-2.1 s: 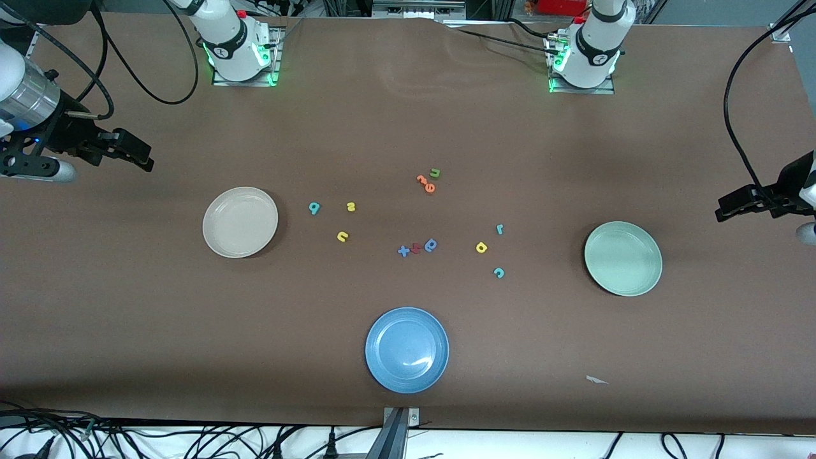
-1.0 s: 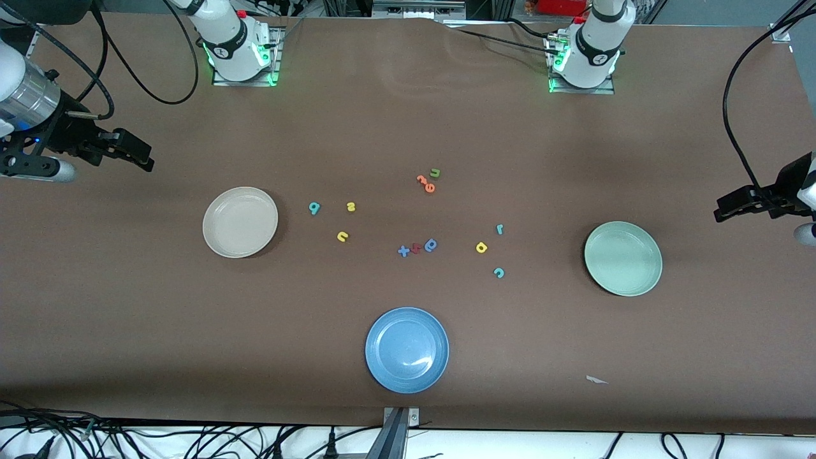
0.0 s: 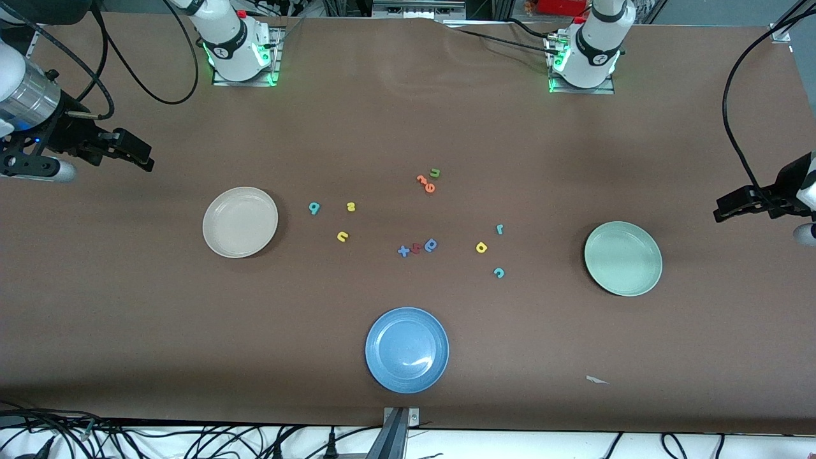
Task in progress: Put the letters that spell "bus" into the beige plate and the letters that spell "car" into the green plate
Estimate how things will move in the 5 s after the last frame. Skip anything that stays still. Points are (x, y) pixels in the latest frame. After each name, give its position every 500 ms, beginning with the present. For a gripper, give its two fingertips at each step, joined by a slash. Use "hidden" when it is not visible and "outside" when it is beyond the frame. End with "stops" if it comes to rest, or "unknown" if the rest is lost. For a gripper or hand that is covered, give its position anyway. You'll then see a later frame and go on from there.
robot's left gripper: (716, 217)/(767, 213) (716, 217)/(767, 213) (716, 217)/(767, 213) (716, 217)/(767, 213) (716, 217)/(767, 213) (715, 217)/(766, 213) (709, 218)/(759, 215) (642, 230)/(688, 223) (583, 260)/(621, 245) (546, 294)/(572, 269) (508, 290)/(530, 264)
robot's right gripper: (103, 162)/(150, 168) (103, 162)/(150, 168) (103, 162)/(150, 168) (103, 162)/(150, 168) (103, 162)/(150, 167) (103, 162)/(150, 167) (103, 162)/(150, 167) (103, 162)/(150, 167) (104, 161)/(151, 166) (147, 163)/(192, 166) (237, 179)/(278, 188)

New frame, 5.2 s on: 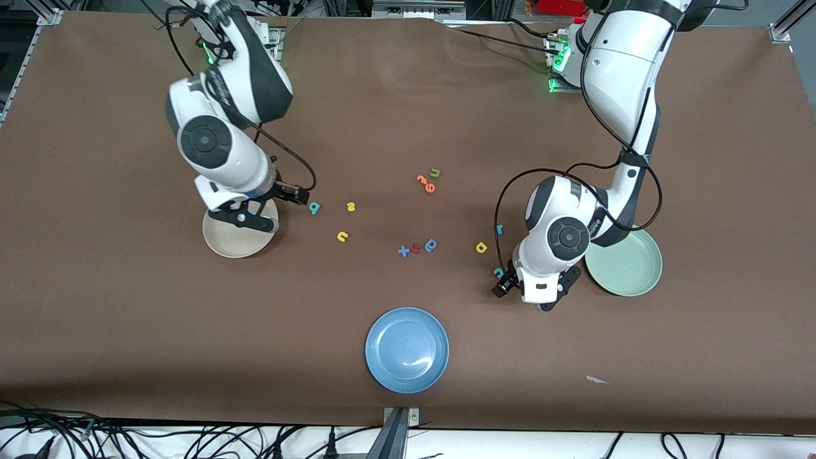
robot's left gripper: (501, 285)/(522, 262) (499, 284)/(515, 266) (496, 283)/(512, 265) (493, 280)/(509, 264) (493, 277)/(505, 264) (496, 275)/(502, 269) (509, 279)/(514, 273) (569, 251)/(577, 246) (621, 230)/(630, 227) (622, 232)/(630, 229) (616, 237)/(637, 231)
robot's right gripper: (260, 191)/(297, 201) (296, 195)/(322, 207) (301, 198)/(321, 209) (307, 201)/(325, 212) (308, 202)/(324, 211) (312, 205)/(321, 210) (312, 206)/(320, 211) (277, 208)/(286, 212) (254, 213)/(263, 217) (246, 210)/(276, 220) (290, 220)/(317, 229)

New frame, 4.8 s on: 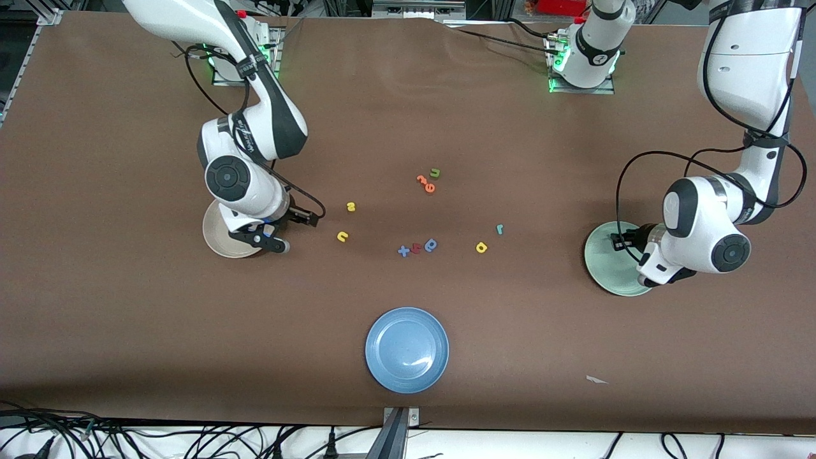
robot's left gripper: (617, 233)/(630, 229) (587, 243)/(620, 232) (530, 238)/(561, 226) (497, 235)/(524, 222) (494, 236)/(518, 224) (497, 234)/(511, 226) (502, 230)/(506, 229) (539, 235)/(543, 233) (618, 237)/(622, 235) (604, 242)/(608, 240) (600, 257)/(625, 246)
robot's right gripper: (278, 212)/(308, 222) (323, 224)/(342, 233) (329, 237)/(347, 245) (333, 237)/(349, 245) (337, 235)/(351, 242) (340, 237)/(348, 241) (297, 236)/(307, 239) (247, 217)/(257, 219) (231, 207)/(241, 208) (225, 201)/(253, 207) (275, 193)/(308, 202)

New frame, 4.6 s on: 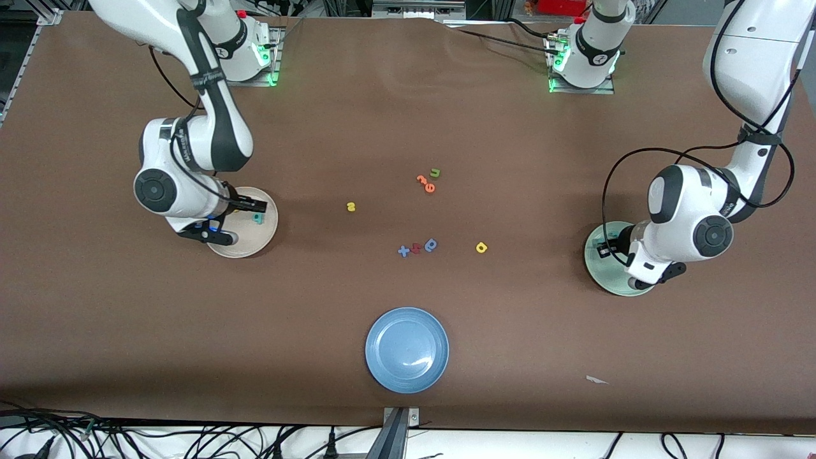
yellow letter s: (351, 207) (351, 207) (351, 207) (351, 207) (351, 207) (351, 207) hidden hidden hidden (240, 236) (240, 236)
yellow letter a: (481, 247) (481, 247) (481, 247) (481, 247) hidden hidden hidden hidden hidden (609, 254) (600, 261)
robot's left gripper: (604, 243)/(612, 240) (592, 259)/(621, 246) (528, 251)/(557, 235) (478, 256)/(502, 236) (476, 255)/(499, 235) (477, 253)/(494, 236) (480, 250)/(489, 242) (489, 256)/(496, 250) (566, 250)/(575, 244) (610, 254)/(619, 249) (602, 263)/(618, 255)
robot's right gripper: (229, 199)/(261, 206) (285, 191)/(318, 198) (329, 193)/(359, 193) (344, 200)/(361, 199) (344, 205)/(360, 204) (348, 206)/(355, 205) (317, 211)/(325, 211) (250, 218)/(258, 218) (235, 233)/(243, 232) (229, 235)/(251, 233) (225, 228)/(261, 226)

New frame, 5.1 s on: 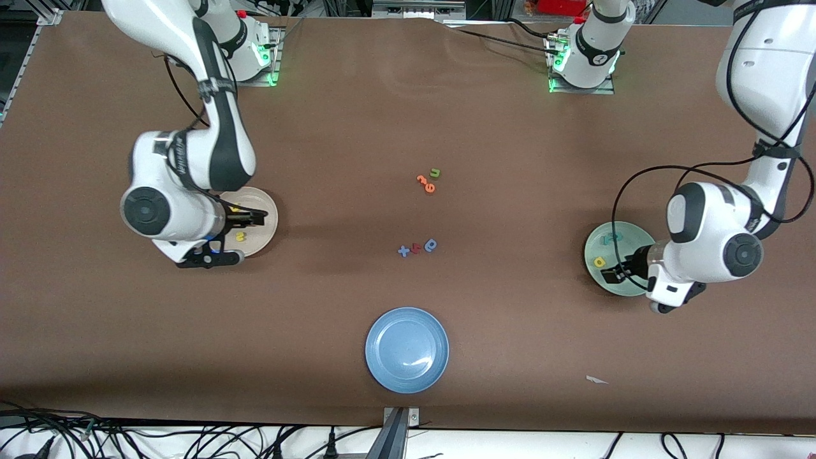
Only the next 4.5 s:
robot's left gripper: (606, 269)/(628, 257) (656, 271)/(688, 251) (706, 247)/(749, 236) (722, 245)/(769, 236) (727, 239)/(776, 233) (724, 218)/(777, 215) (727, 207)/(780, 205) (731, 204)/(786, 203) (722, 201)/(778, 204) (716, 200)/(772, 204)
robot's right gripper: (219, 224)/(256, 222) (178, 190)/(222, 187) (168, 172)/(213, 169) (151, 172)/(195, 166) (79, 153)/(126, 153) (85, 150)/(133, 149) (84, 150)/(132, 150) (79, 157)/(128, 157) stops

